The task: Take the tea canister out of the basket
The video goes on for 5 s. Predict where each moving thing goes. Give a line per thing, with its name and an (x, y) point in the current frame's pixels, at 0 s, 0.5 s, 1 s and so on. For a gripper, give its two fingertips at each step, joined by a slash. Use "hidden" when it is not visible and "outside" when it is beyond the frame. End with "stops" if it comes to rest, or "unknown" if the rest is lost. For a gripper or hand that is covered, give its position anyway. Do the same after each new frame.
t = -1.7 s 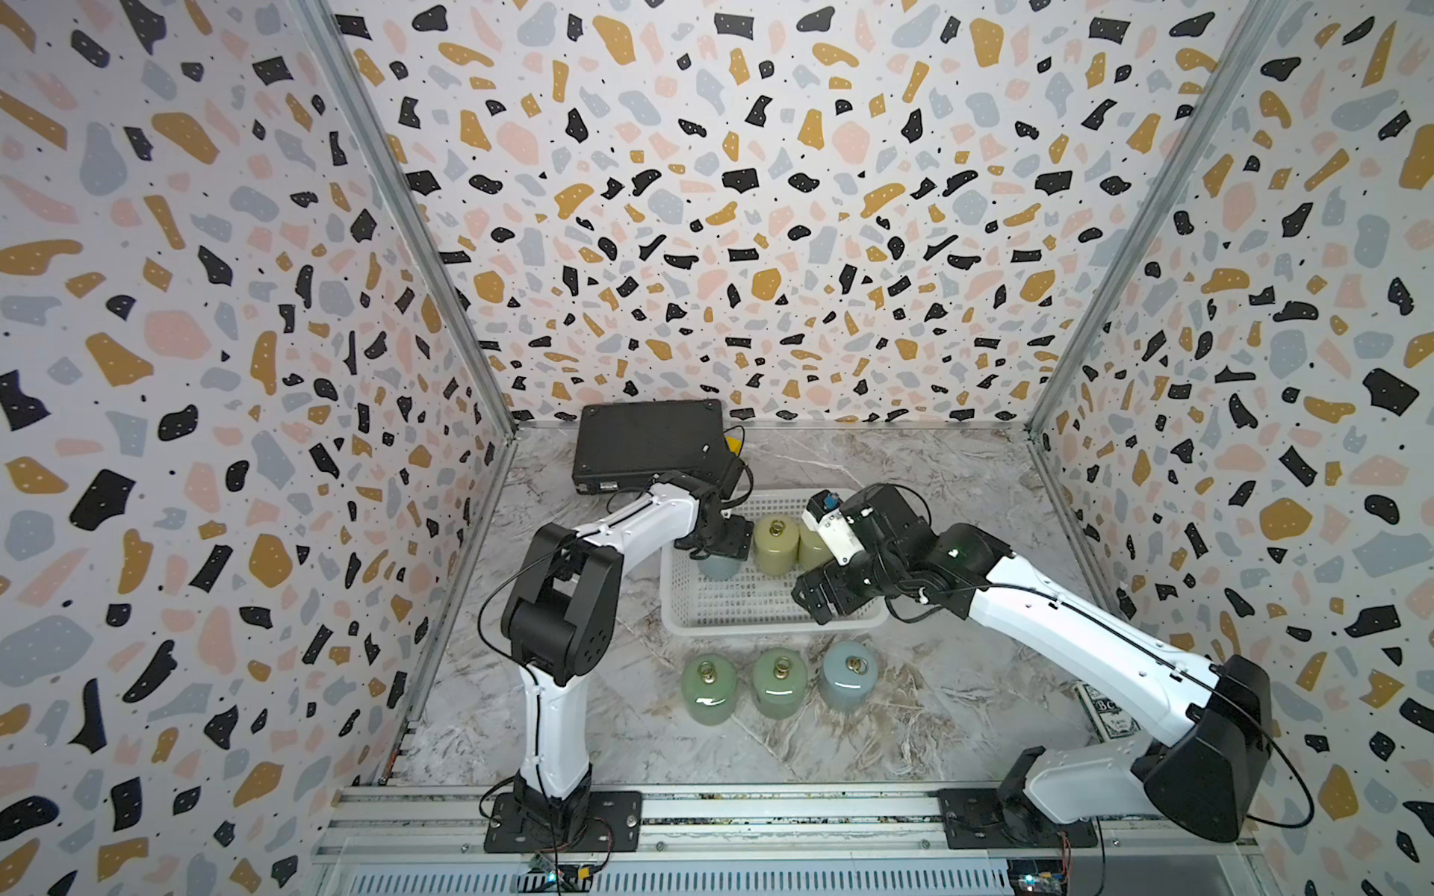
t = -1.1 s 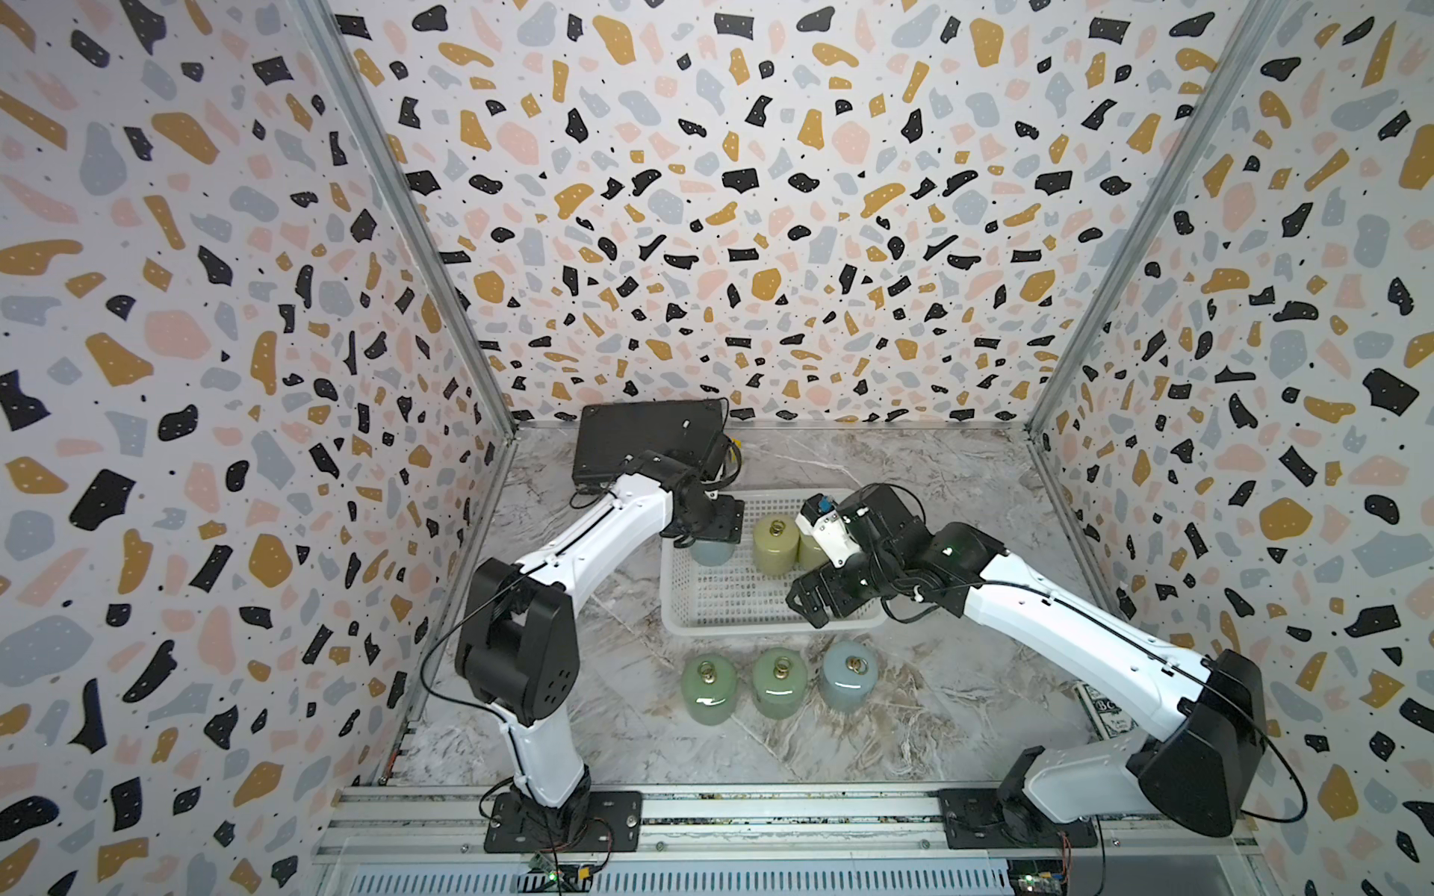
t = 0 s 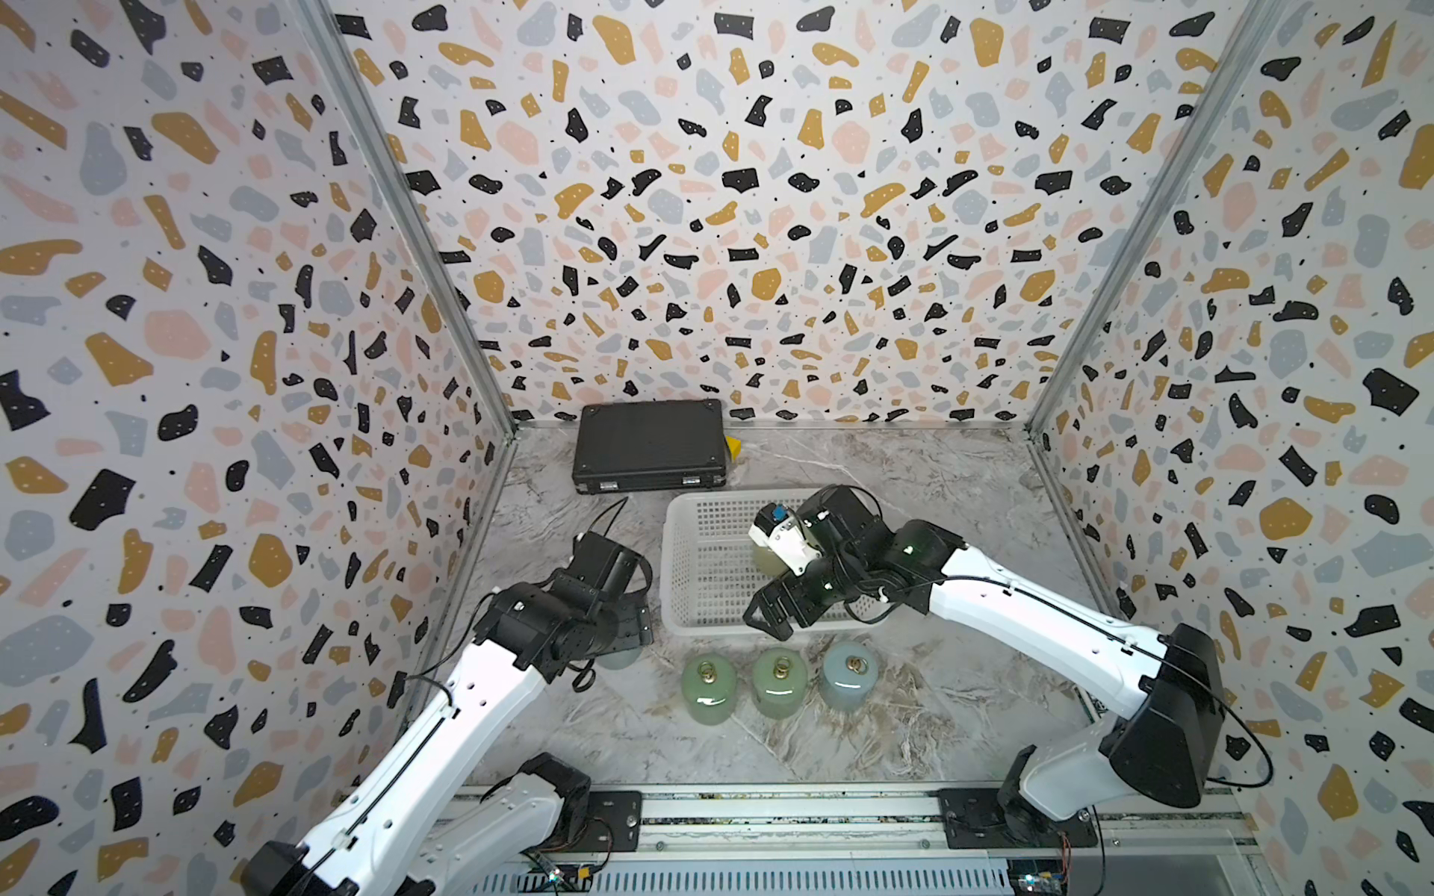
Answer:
blue-grey tea canister: (618, 641) (633, 663) (647, 680) stops
robot's left gripper: (591, 630)/(643, 616) (602, 672)/(652, 656) (622, 672)/(670, 658) (627, 678)/(674, 665) (621, 680)/(678, 664) (618, 645)/(678, 632) (649, 599)/(710, 595) (645, 590)/(704, 585) (647, 579)/(707, 575) stops
robot's right gripper: (746, 619)/(786, 586) (747, 621)/(788, 588) (750, 622)/(792, 589) (750, 622)/(793, 590) (751, 622)/(793, 590) (764, 608)/(812, 579) (766, 577)/(818, 558) (752, 559)/(802, 547) (747, 548)/(797, 537) stops

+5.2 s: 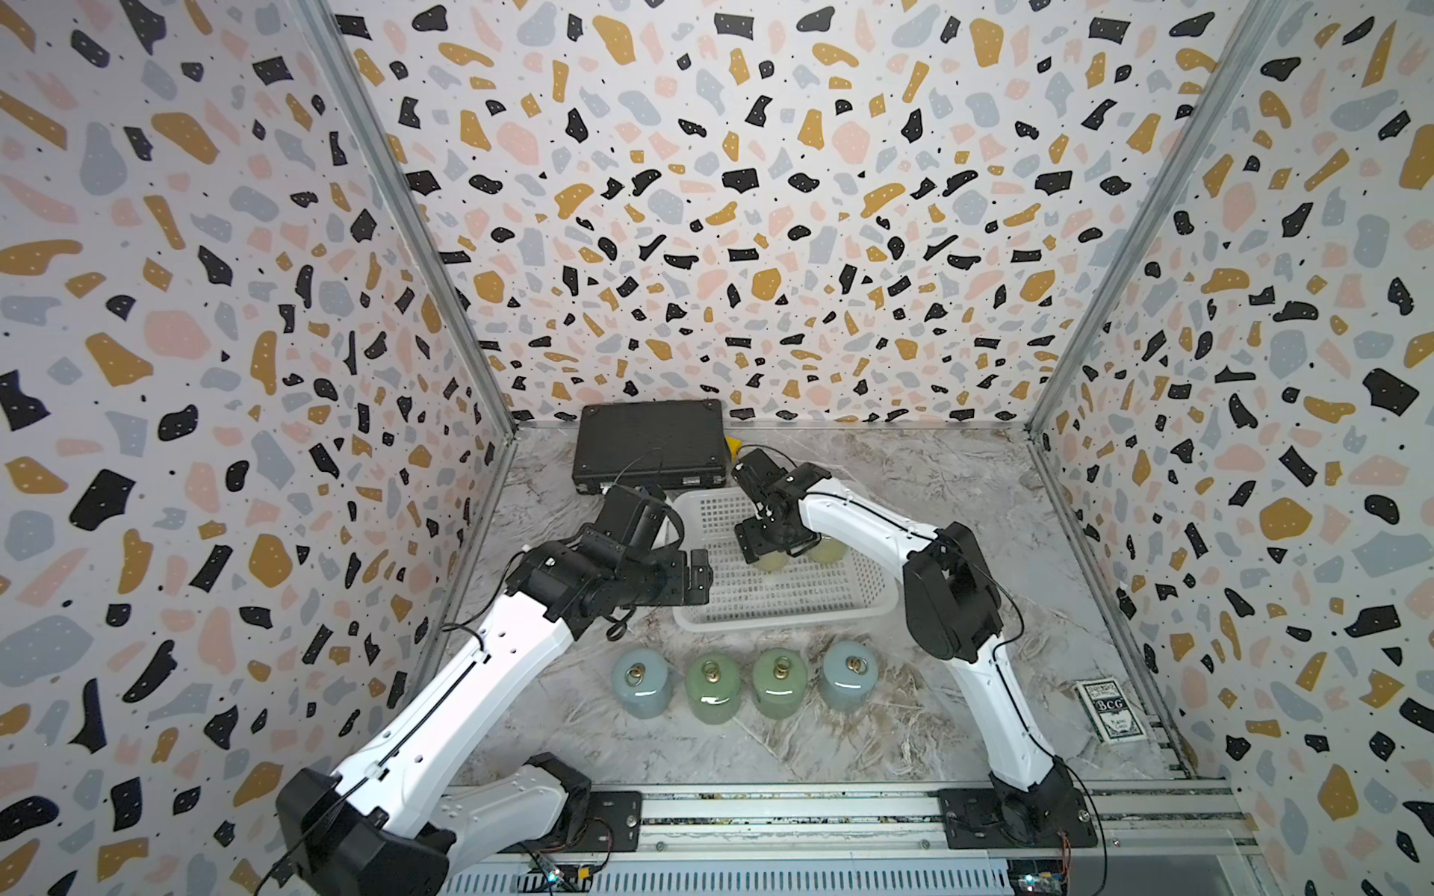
yellow-green tea canister: (771, 547) (771, 547) hidden hidden hidden (910, 661) stops
robot's left gripper: (652, 576)/(711, 572) (654, 577)/(713, 573) (677, 571)/(732, 569) (713, 577)/(765, 580) (736, 574)/(787, 580) (740, 576)/(791, 582) (738, 577)/(789, 583) (739, 574)/(790, 580) (738, 574)/(790, 580) (734, 572)/(787, 578) (708, 554)/(765, 558)
robot's right gripper: (750, 551)/(790, 538) (749, 554)/(790, 538) (769, 531)/(815, 515) (832, 578)/(883, 564) (881, 612)/(935, 603) (894, 660)/(947, 653) (885, 668)/(937, 664) (882, 671)/(933, 667) (879, 670)/(934, 668) (880, 650)/(941, 647) (855, 577)/(917, 567)

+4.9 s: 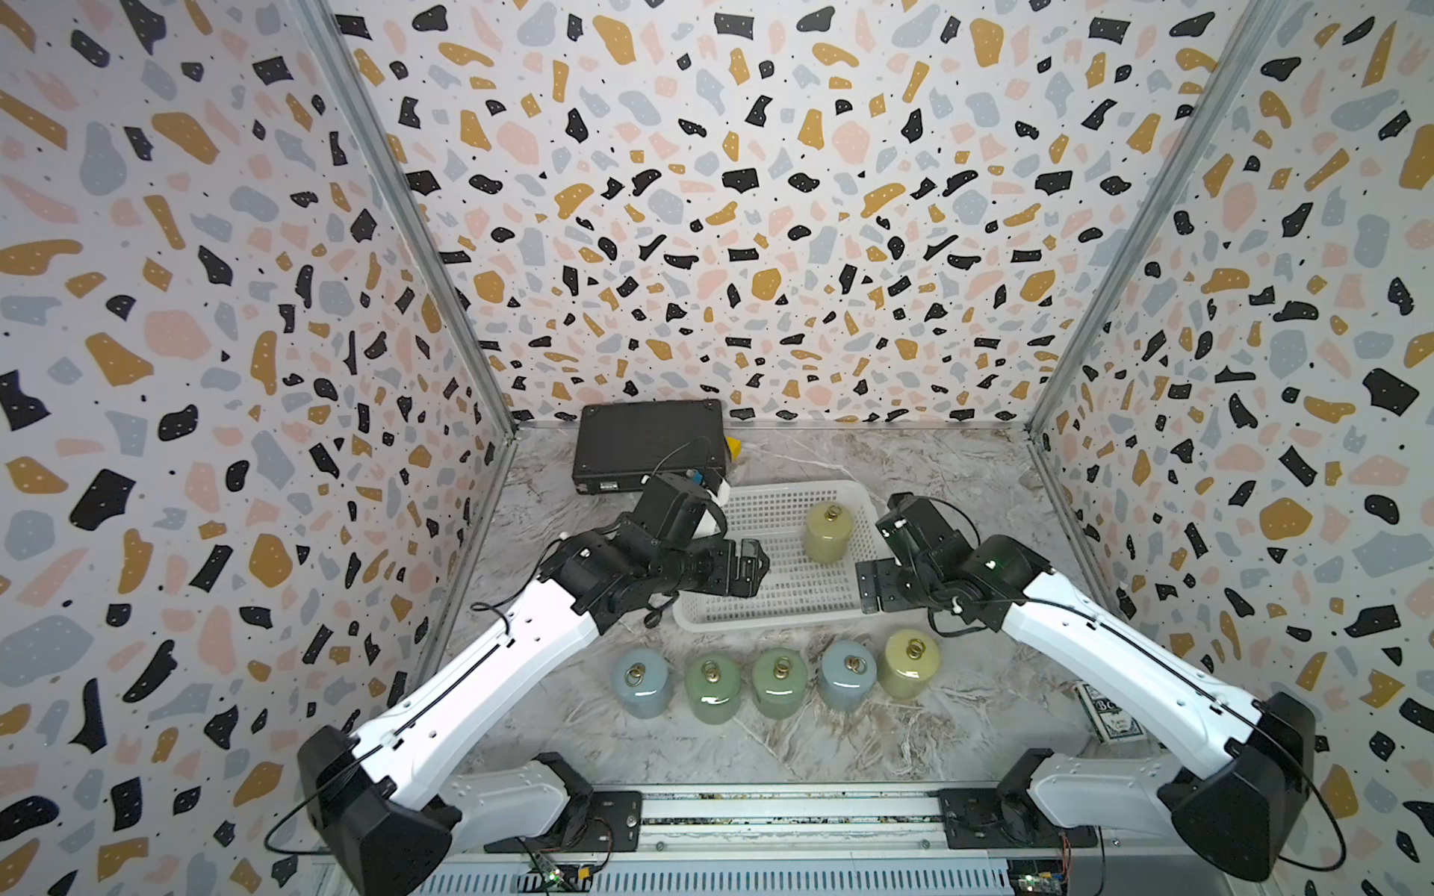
yellow-green tea canister: (827, 533) (827, 533) (826, 535) (822, 540) (822, 540) (822, 540) (836, 529) (871, 541) (917, 571) (950, 614) (964, 647)
robot's left gripper: (712, 557)/(769, 562) (695, 545)/(754, 549) (691, 544)/(750, 548) (690, 543)/(749, 548) (689, 542)/(749, 547) (693, 545)/(752, 551) (706, 550)/(763, 557) (727, 558)/(781, 565) (757, 557)/(809, 567) (770, 563)/(822, 575) (773, 564)/(825, 577)
robot's right gripper: (862, 584)/(924, 575) (806, 539)/(862, 525) (806, 532)/(859, 523) (797, 534)/(847, 527) (800, 536)/(842, 529) (799, 537)/(841, 531) (813, 520)/(858, 515) (847, 530)/(896, 524) (892, 559)/(945, 554) (929, 601)/(985, 602) (941, 631)/(996, 638)

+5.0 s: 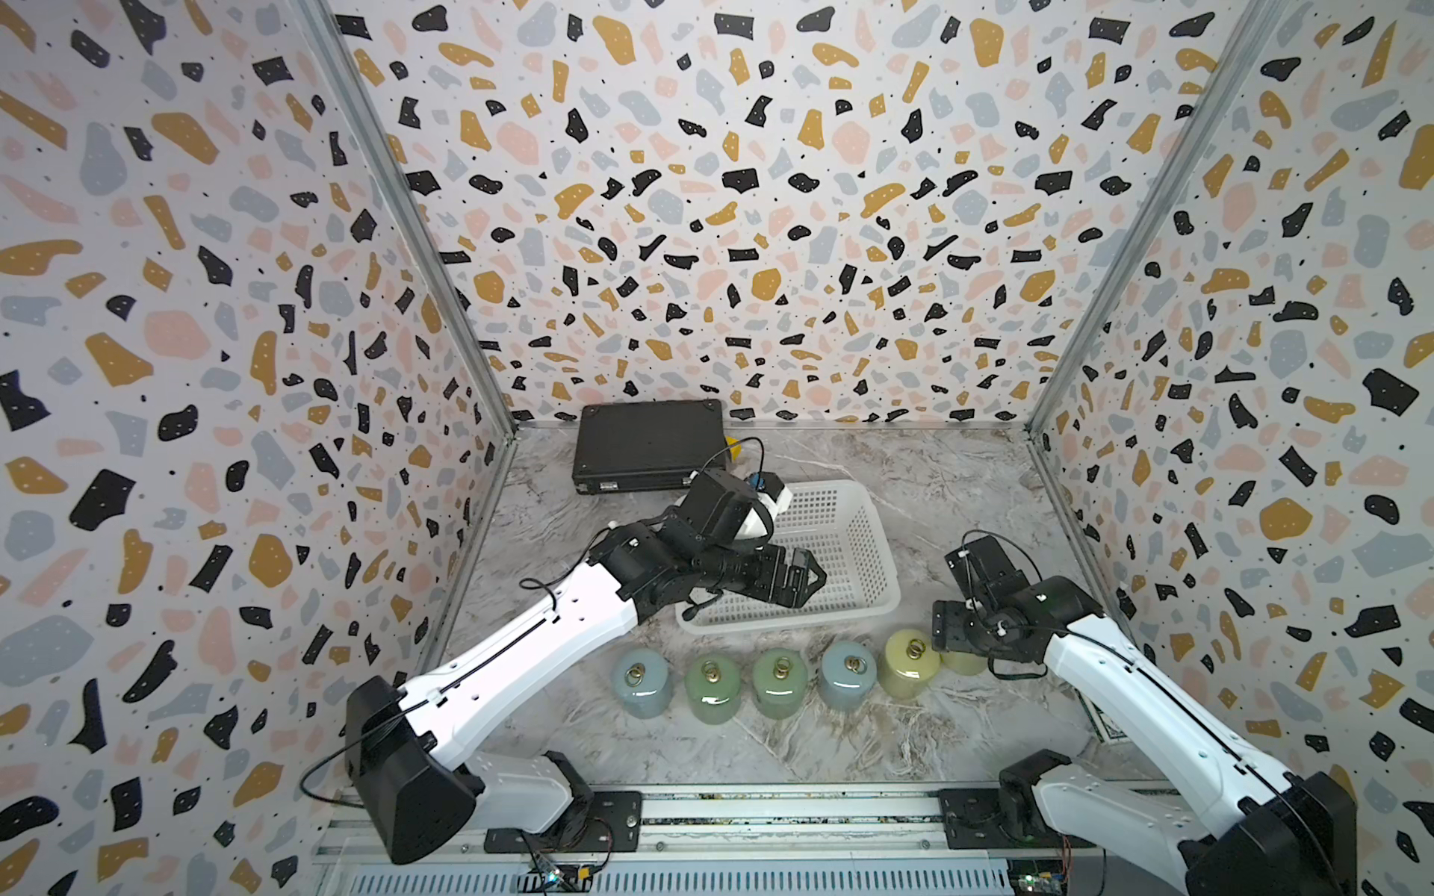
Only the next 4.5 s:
robot's left gripper: (773, 564)/(825, 577) (773, 564)/(825, 578) (773, 565)/(825, 578) (772, 564)/(824, 578) (761, 558)/(816, 572) (667, 520)/(726, 515) (552, 544)/(610, 523) (527, 561)/(583, 543) (552, 562)/(607, 553) (561, 555)/(617, 549)
robot's right gripper: (941, 631)/(996, 638) (946, 642)/(999, 656) (947, 645)/(998, 663) (943, 646)/(998, 666) (947, 631)/(1008, 652) (971, 566)/(1038, 582) (964, 548)/(1026, 553) (960, 559)/(1019, 563) (946, 551)/(1004, 552) (944, 558)/(1001, 558)

